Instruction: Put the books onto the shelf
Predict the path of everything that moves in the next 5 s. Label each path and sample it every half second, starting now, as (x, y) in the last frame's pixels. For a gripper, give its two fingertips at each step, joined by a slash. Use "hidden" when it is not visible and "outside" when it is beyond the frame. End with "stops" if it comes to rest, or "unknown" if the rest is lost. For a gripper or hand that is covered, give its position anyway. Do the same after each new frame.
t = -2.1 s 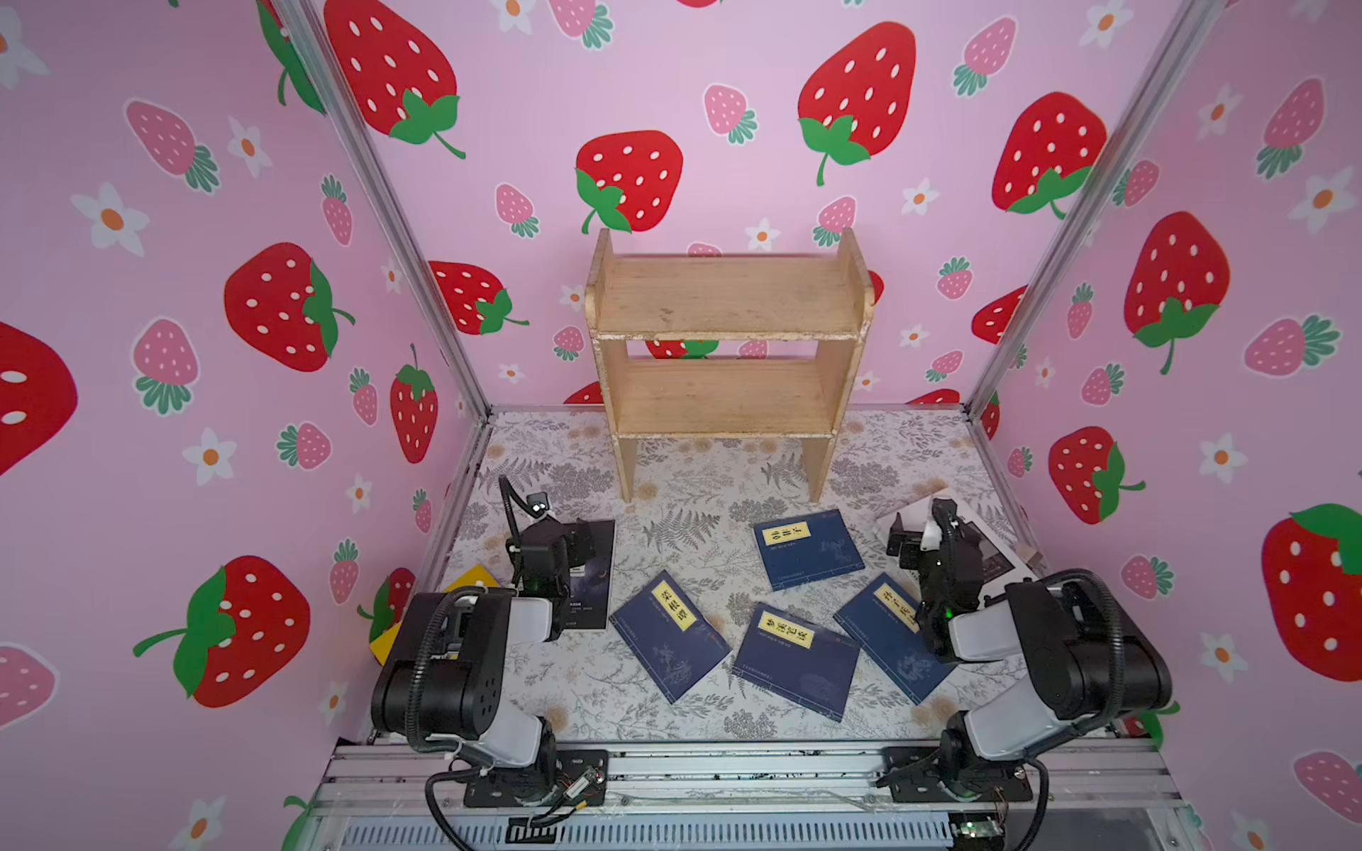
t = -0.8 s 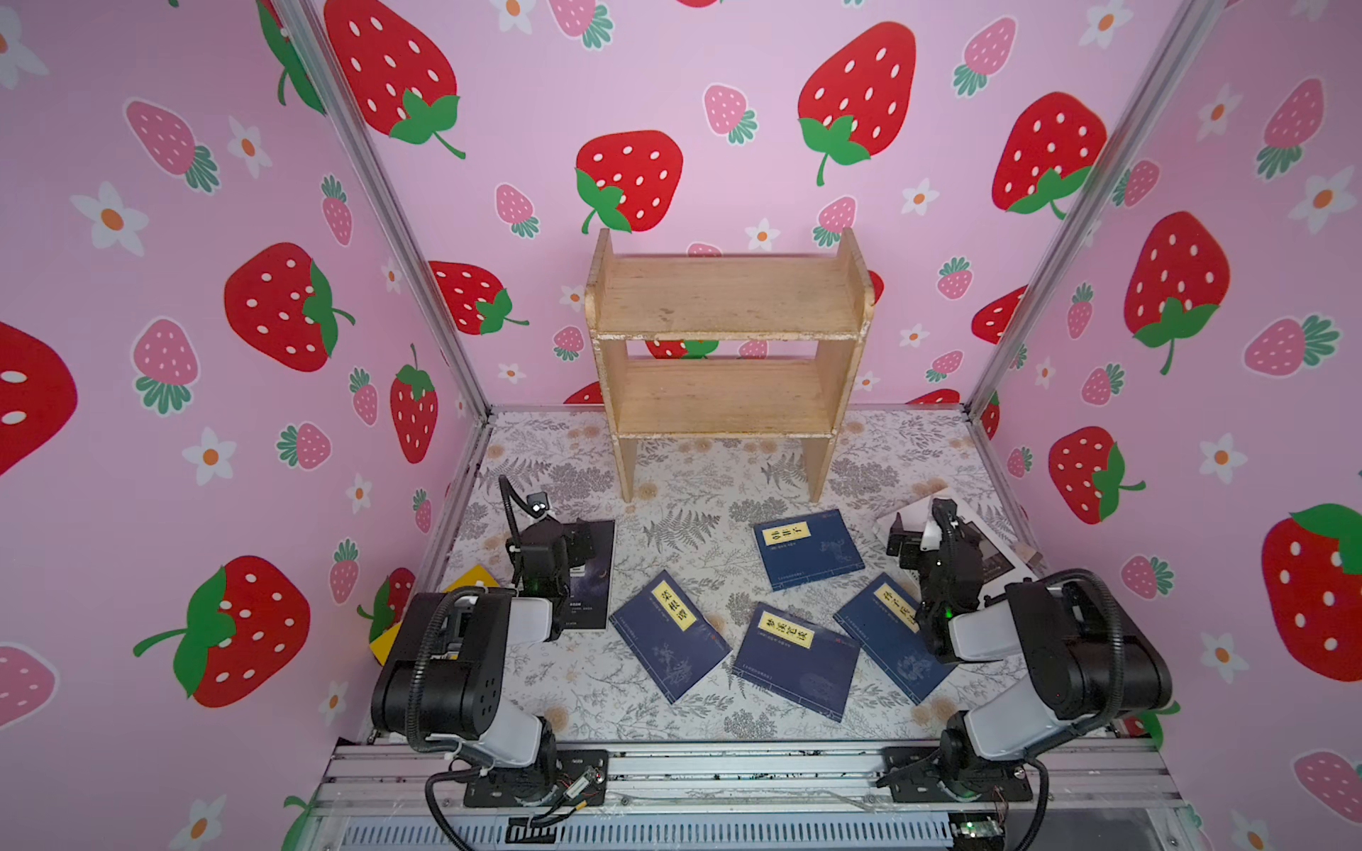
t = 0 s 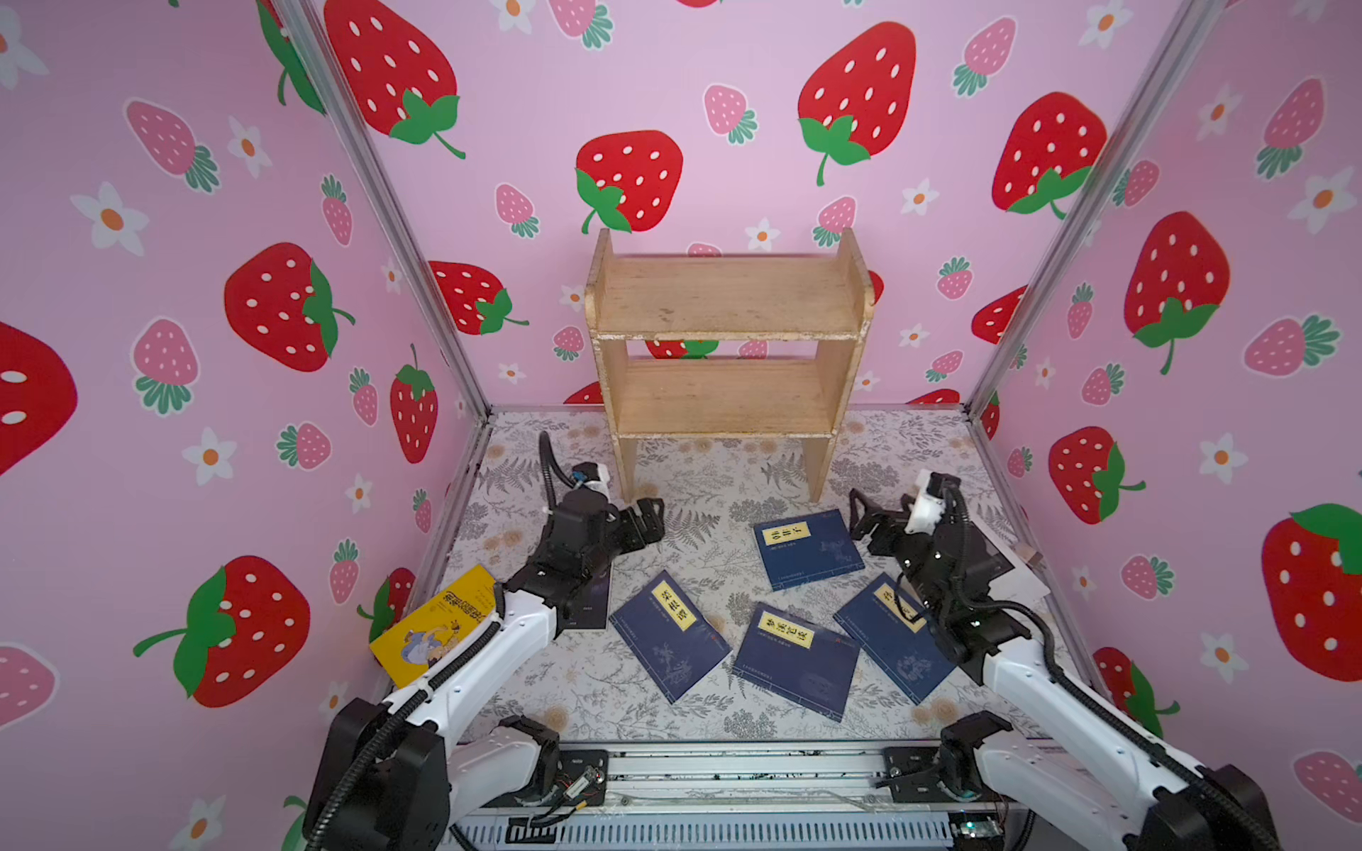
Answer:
navy book with yellow label: (668, 636) (668, 636) (668, 636) (668, 636) (668, 636) (668, 636) (666, 634) (661, 631) (656, 632) (668, 578) (701, 459)
robot's left gripper: (622, 511)/(665, 498) (673, 562)/(709, 545) (633, 611)/(673, 586) (633, 652)/(670, 626) (636, 647)/(669, 622) (637, 643)/(668, 617) (641, 633)/(668, 609) (642, 614)/(653, 600) (647, 619)/(649, 616) (658, 562)/(660, 560) (689, 439)/(692, 437)
robot's right gripper: (852, 493)/(900, 498) (762, 549)/(799, 546) (720, 540)/(763, 534) (690, 584)/(716, 574) (687, 597)/(707, 588) (681, 597)/(696, 589) (678, 601)/(682, 598) (668, 604)/(671, 601) (672, 605)/(678, 601) (736, 512)/(761, 512) (774, 491)/(787, 500)

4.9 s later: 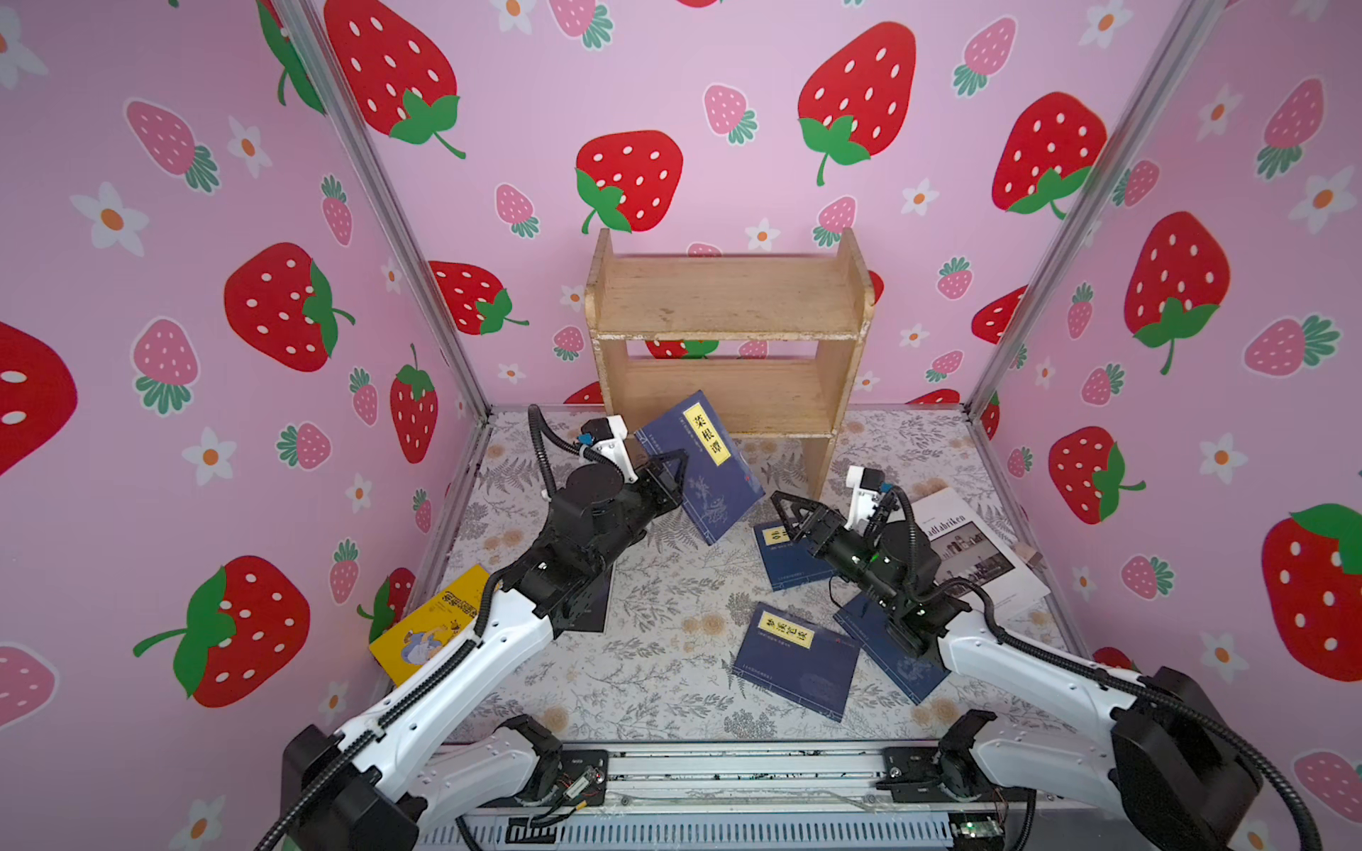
navy book with yellow label: (700, 466) (707, 432) (707, 423) (715, 423) (713, 425) (710, 415) (698, 404) (677, 391) (675, 396) stops
robot's left gripper: (687, 451)/(690, 450) (692, 421)/(694, 419) (690, 413)/(692, 411) (660, 425)/(682, 402) (672, 447)/(692, 433) (677, 425)/(681, 422) (673, 412)/(674, 410) (652, 401)/(654, 399) (649, 408)/(653, 400) (620, 430)/(640, 394) (570, 461)/(608, 435)
robot's right gripper: (775, 495)/(793, 505) (742, 478)/(743, 490) (726, 466)/(725, 468) (739, 459)/(739, 461) (745, 457)/(745, 459) (742, 449)/(742, 451) (742, 425)/(743, 433) (726, 401)/(742, 405) (713, 411)/(732, 414) stops

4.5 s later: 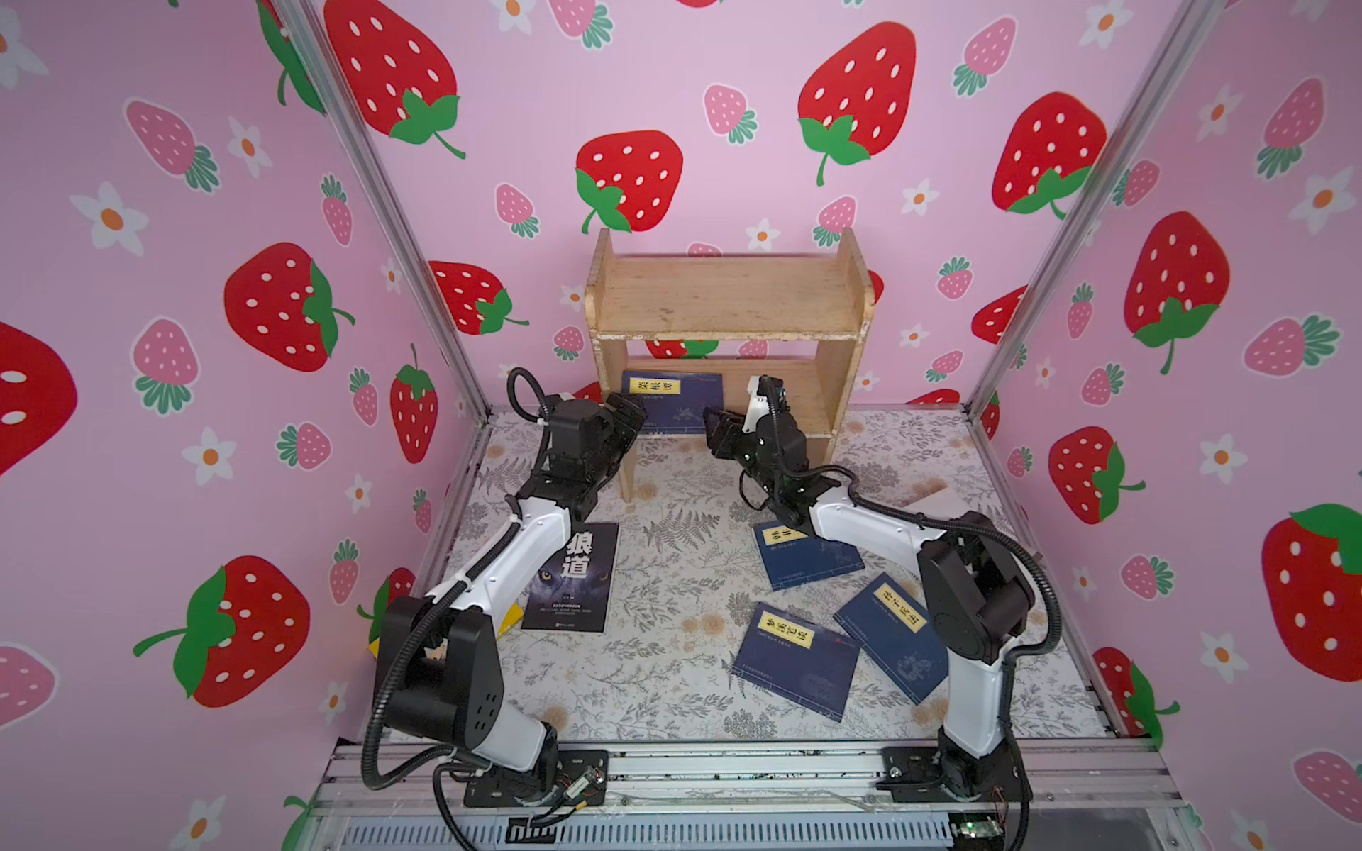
navy book with yellow label: (796, 660) (796, 660) (796, 660) (796, 660) (796, 660) (790, 657) (764, 643) (754, 627) (744, 624) stops
robot's left gripper: (620, 430)/(640, 394) (570, 461)/(608, 435) (536, 559)/(573, 523) (592, 569)/(627, 539) (694, 608)/(736, 601) (730, 619)/(772, 618) (732, 591)/(766, 581) (729, 584)/(761, 571) (709, 585)/(738, 568) (696, 586)/(727, 571) (696, 604)/(730, 592)
robot's right gripper: (703, 411)/(722, 414) (703, 409)/(726, 412) (714, 441)/(747, 441) (757, 531)/(796, 533) (813, 613)/(849, 623) (818, 647)/(850, 661) (803, 641)/(821, 646) (809, 614)/(815, 616) (808, 603)/(810, 604) (815, 545)/(826, 550) (783, 602)/(808, 610)

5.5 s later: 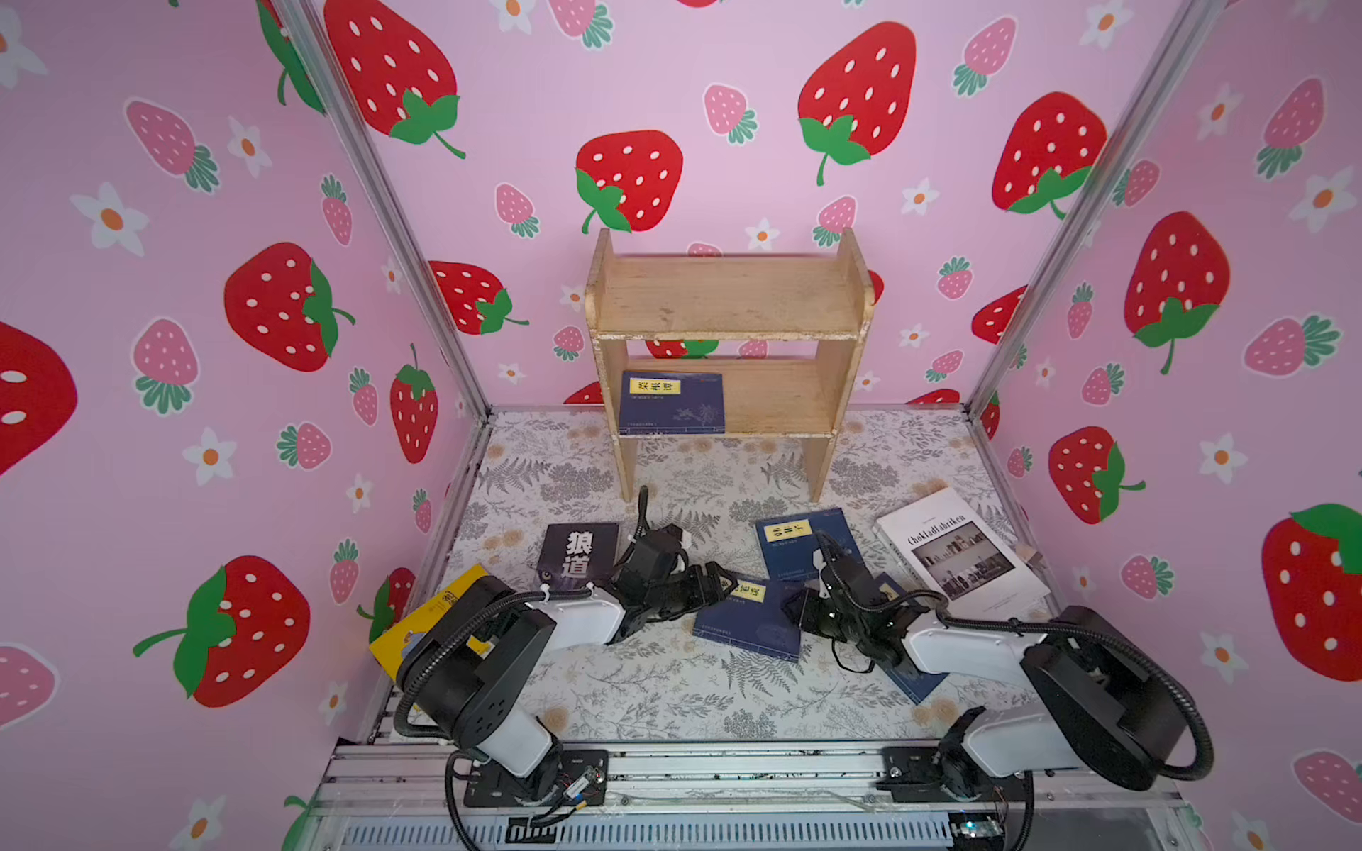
navy book with yellow label: (751, 615) (752, 590) (755, 545) (745, 526) (724, 502) (695, 420) (684, 405) (676, 395) stops
robot's left gripper: (710, 591)/(741, 579) (703, 585)/(735, 569) (691, 585)/(720, 566) (707, 541)/(724, 523) (698, 506)/(702, 502) (676, 416)/(677, 414) (666, 403)/(668, 400) (654, 392)/(656, 390) (653, 384)/(655, 382) (654, 386)/(655, 383) (636, 406)/(660, 379)
robot's right gripper: (781, 607)/(791, 611) (790, 590)/(794, 592) (796, 532)/(799, 534) (776, 523)/(778, 525) (763, 511)/(765, 512) (746, 451)/(758, 459) (726, 410)/(748, 416) (717, 413)/(741, 419) (711, 405)/(733, 411) stops

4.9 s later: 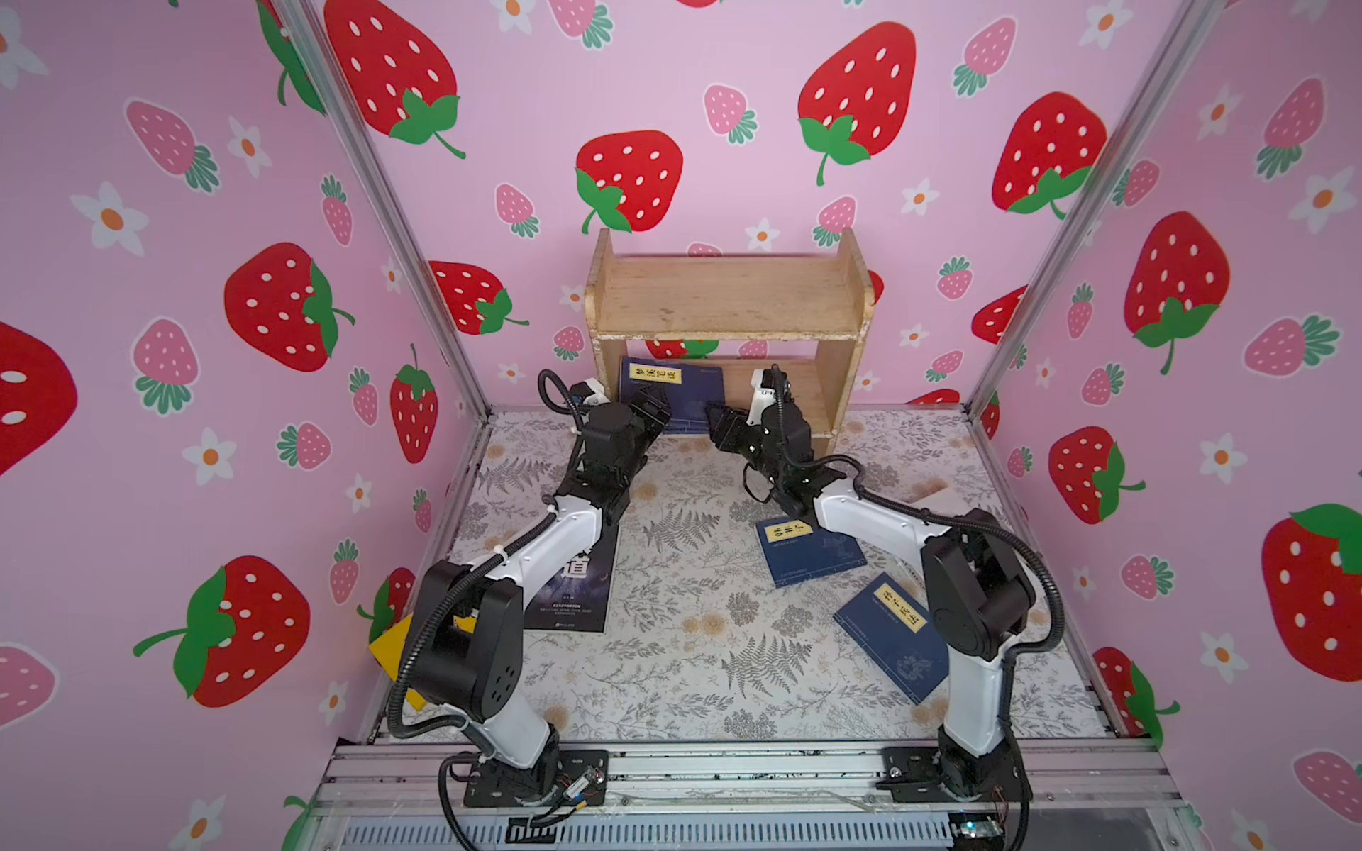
robot's left gripper: (643, 405)/(661, 382) (604, 397)/(641, 370) (585, 431)/(627, 423) (595, 445)/(634, 444) (597, 439)/(633, 438) (597, 437)/(632, 434) (598, 434)/(629, 431) (601, 431)/(623, 428) stops
robot's right gripper: (706, 406)/(724, 410) (703, 408)/(721, 411) (703, 408)/(721, 412) (698, 420)/(731, 417) (702, 438)/(733, 425) (702, 445)/(725, 434) (702, 440)/(722, 432) (706, 437)/(722, 431) stops

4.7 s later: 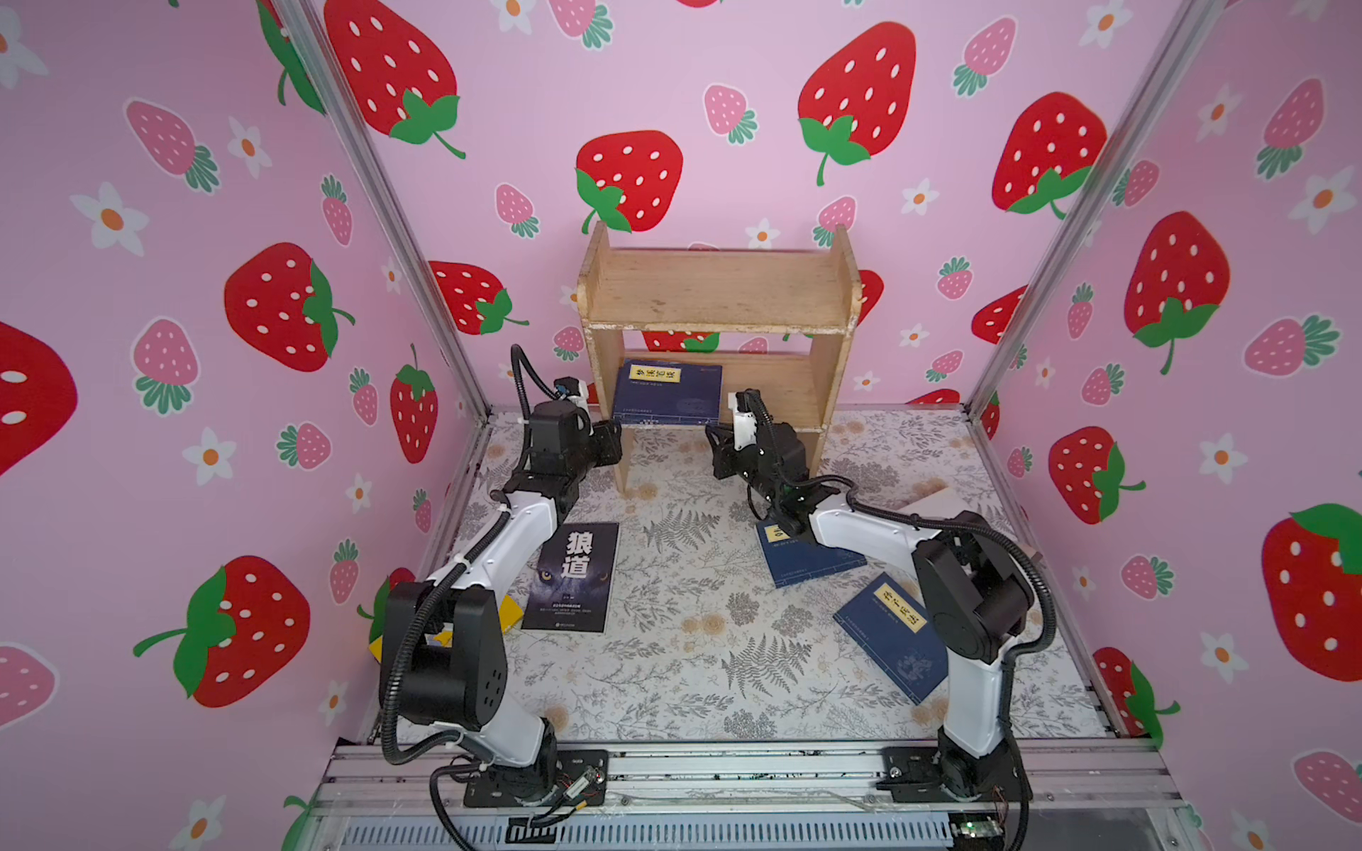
blue book with yellow label: (809, 547) (809, 547) (809, 547) (809, 547) (809, 547) (808, 547) (806, 547) (804, 547) (799, 549) (783, 545) (754, 520)
robot's left gripper: (600, 425)/(620, 422) (597, 427)/(617, 424) (592, 433)/(612, 430) (623, 478)/(663, 475) (715, 541)/(751, 531) (740, 555)/(774, 536) (761, 536)/(792, 516) (770, 539)/(792, 519) (775, 520)/(784, 512) (769, 533)/(771, 531) (715, 487)/(717, 486)
robot's right gripper: (708, 427)/(716, 425) (709, 426)/(714, 425) (701, 433)/(720, 428) (769, 467)/(808, 463) (831, 531)/(874, 536) (828, 539)/(865, 543) (819, 531)/(849, 534) (815, 530)/(842, 532) (808, 533)/(830, 538) (810, 537)/(831, 544) (809, 487)/(836, 490)

